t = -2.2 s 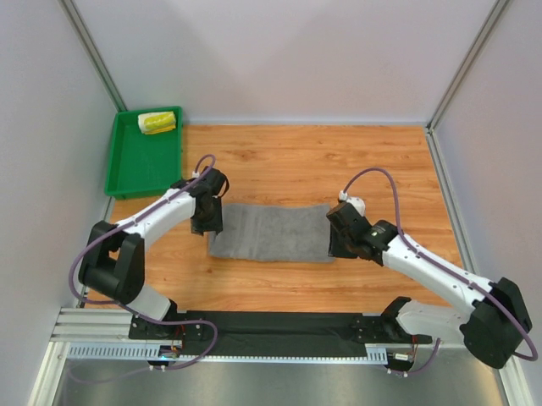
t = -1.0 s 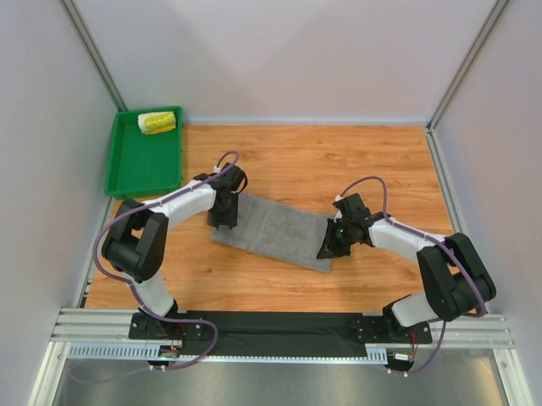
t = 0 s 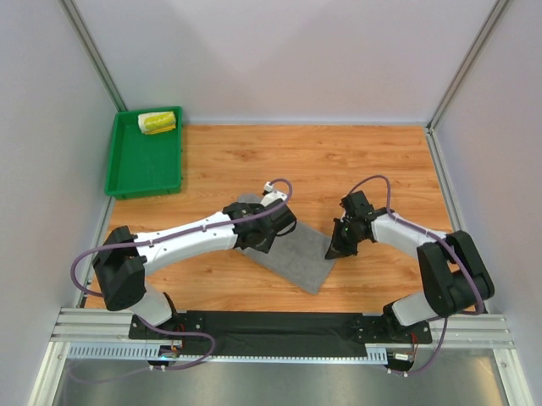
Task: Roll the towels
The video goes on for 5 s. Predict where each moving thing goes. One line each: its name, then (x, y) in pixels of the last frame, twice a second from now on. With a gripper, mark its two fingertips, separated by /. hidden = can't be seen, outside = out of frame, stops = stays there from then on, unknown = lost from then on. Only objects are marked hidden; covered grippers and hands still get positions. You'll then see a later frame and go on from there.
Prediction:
grey towel: (281, 244) (279, 248) (279, 248) (279, 248) (279, 248) (279, 248) (279, 248) (277, 248) (277, 248) (279, 251) (286, 260)
robot's left gripper: (250, 237)/(263, 243) (269, 232)/(295, 247) (288, 251)/(310, 268) (303, 277)/(321, 292) (305, 293)/(319, 304) (304, 298)/(311, 303) (304, 298)/(304, 298) (300, 298)/(300, 298) (301, 298)/(301, 298) (304, 305)/(304, 305) (317, 310)/(317, 310)
robot's right gripper: (327, 257)/(327, 257) (337, 221)/(356, 226) (351, 225)/(381, 234) (359, 228)/(388, 238) (357, 230)/(387, 240) (355, 231)/(385, 241) (336, 250)/(361, 259) (329, 257)/(350, 267) (336, 262)/(336, 262) (336, 248)/(359, 257) (341, 233)/(366, 242)

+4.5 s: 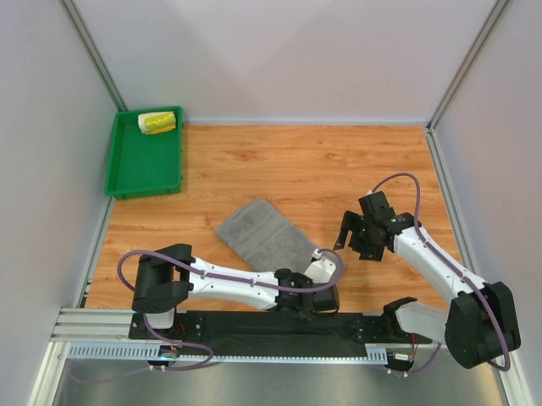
robot's left gripper: (304, 305)/(304, 305) (317, 310)/(317, 310) (302, 302)/(302, 302) (293, 298)/(293, 298) (285, 297)/(285, 297) (284, 297)/(284, 297) (272, 297)/(282, 296) (285, 284)/(297, 288) (287, 289)/(302, 299) (287, 292)/(298, 299) (288, 293)/(295, 297)
robot's right gripper: (336, 248)/(360, 257) (341, 233)/(366, 242) (335, 233)/(354, 240) (322, 259)/(327, 260) (315, 258)/(317, 259) (313, 265)/(314, 266) (309, 263)/(310, 264) (309, 264)/(310, 264) (309, 263)/(310, 264) (309, 263)/(309, 263) (310, 258)/(311, 258)

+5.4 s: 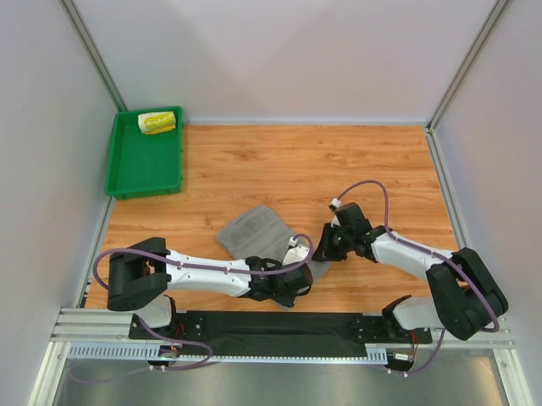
grey towel: (274, 256) (281, 270) (280, 270) (277, 266) stops
robot's left gripper: (288, 295)/(293, 298) (300, 310)/(304, 312) (293, 302)/(296, 301) (286, 296)/(289, 295) (287, 295)/(289, 294) (284, 295)/(286, 293) (279, 269)/(287, 269) (294, 288)/(300, 291) (289, 297)/(296, 300) (289, 297)/(304, 307) (288, 298)/(299, 306)
robot's right gripper: (313, 257)/(315, 257) (324, 231)/(332, 232) (318, 246)/(336, 249) (313, 264)/(328, 269) (306, 269)/(320, 273) (301, 269)/(307, 270) (307, 269)/(312, 270) (311, 269)/(316, 271) (312, 270)/(316, 271) (312, 270)/(317, 271) (311, 269)/(323, 271)

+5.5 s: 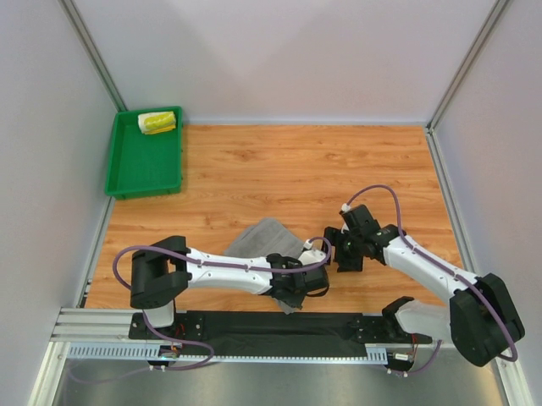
grey towel: (276, 263) (284, 268) (286, 269) (284, 268) (281, 267) (280, 266) (282, 264) (287, 263) (289, 263) (288, 261) (289, 257)
robot's left gripper: (294, 301)/(294, 301) (300, 305)/(300, 305) (300, 303)/(300, 303) (296, 296)/(296, 296) (296, 293)/(296, 293) (298, 291)/(298, 291) (294, 284)/(301, 286) (296, 293)/(302, 298) (298, 297)/(308, 304) (293, 292)/(307, 303) (297, 290)/(298, 291)
robot's right gripper: (317, 265)/(337, 269) (322, 253)/(344, 258) (315, 250)/(335, 254) (311, 262)/(330, 266) (308, 269)/(325, 275) (310, 269)/(314, 270) (315, 267)/(319, 268) stops

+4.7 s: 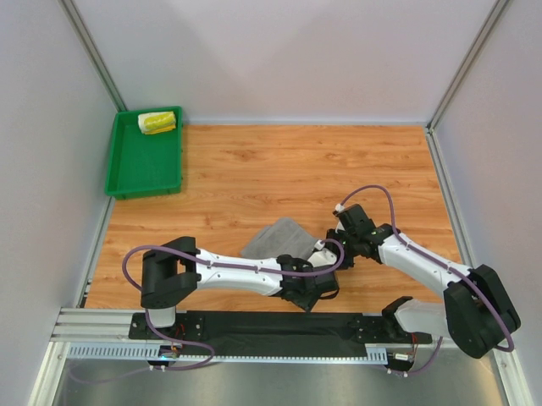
grey towel: (288, 260) (289, 257) (297, 261) (308, 269) (300, 262) (295, 257) stops
robot's left gripper: (293, 291)/(307, 301) (297, 290)/(298, 290) (305, 297)/(306, 298) (300, 304)/(300, 304) (298, 293)/(298, 293) (295, 284)/(296, 284) (292, 281)/(293, 281) (285, 279)/(294, 274) (275, 256)/(289, 260) (293, 268)/(307, 278) (292, 274)/(307, 286)
robot's right gripper: (318, 268)/(321, 269) (318, 265)/(321, 265) (321, 260)/(343, 261) (326, 235)/(351, 237) (317, 247)/(337, 250) (313, 258)/(332, 265) (307, 256)/(321, 262) (309, 256)/(316, 259) stops

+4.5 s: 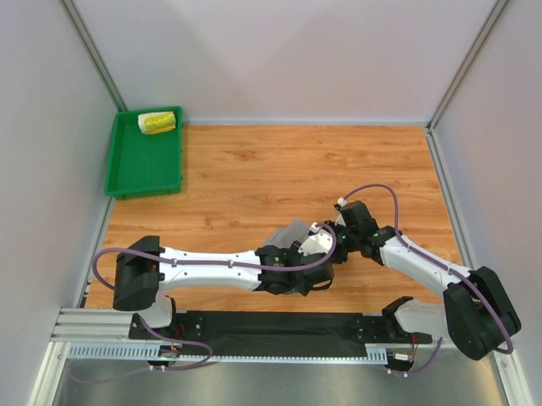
grey towel: (296, 255) (296, 255) (298, 256) (309, 264) (313, 271) (311, 270) (307, 269) (305, 268) (304, 267) (307, 268) (309, 269)
robot's left gripper: (293, 268)/(307, 278) (292, 274)/(307, 286) (291, 274)/(300, 282) (300, 277)/(309, 283) (301, 291)/(310, 294) (303, 289)/(310, 288) (303, 288)/(310, 286) (293, 283)/(307, 284) (280, 269)/(296, 277) (285, 279)/(301, 289) (286, 280)/(303, 291)
robot's right gripper: (308, 257)/(314, 260) (307, 257)/(314, 260) (306, 257)/(317, 261) (314, 249)/(335, 257) (325, 232)/(347, 241) (322, 256)/(341, 265) (317, 265)/(329, 271) (316, 264)/(323, 266) stops

